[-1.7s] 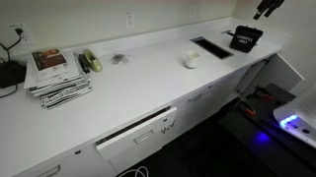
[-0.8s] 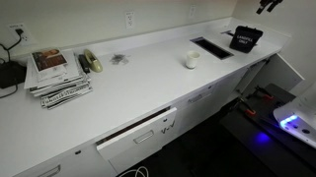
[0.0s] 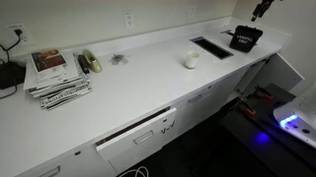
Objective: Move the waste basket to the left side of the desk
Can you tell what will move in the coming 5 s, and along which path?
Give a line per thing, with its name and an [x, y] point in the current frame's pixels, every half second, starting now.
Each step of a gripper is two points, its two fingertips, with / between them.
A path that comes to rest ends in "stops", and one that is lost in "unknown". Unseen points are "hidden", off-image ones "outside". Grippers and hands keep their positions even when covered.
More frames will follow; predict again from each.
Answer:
small black waste basket: [245, 39] [245, 39] [245, 39] [245, 39] [245, 39] [247, 39] [250, 36] [256, 31] [259, 30] [252, 25] [243, 23]
gripper: [259, 17]/[253, 21] [257, 19]/[251, 23] [254, 22]/[248, 26] [248, 27]/[243, 32] [246, 31]/[242, 35] [245, 33]/[244, 35] [246, 33]/[246, 34] [254, 27]/[254, 28] [261, 26]/[261, 27] [258, 22]/[258, 23] [253, 18]/[254, 19]

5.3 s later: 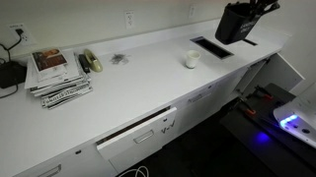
small black waste basket: [238, 23] [224, 35] [223, 41] [212, 44] [188, 51] [165, 54] [158, 57] [152, 59] [142, 65] [141, 69] [141, 72]
gripper: [249, 20]/[250, 21] [241, 31]/[243, 32] [239, 36]/[241, 37] [229, 38]/[231, 39] [203, 46]/[205, 47] [179, 49]/[181, 50] [174, 51]/[175, 51] [164, 54]/[166, 55] [154, 59]/[155, 60] [152, 64]/[153, 64] [150, 66]/[155, 66]

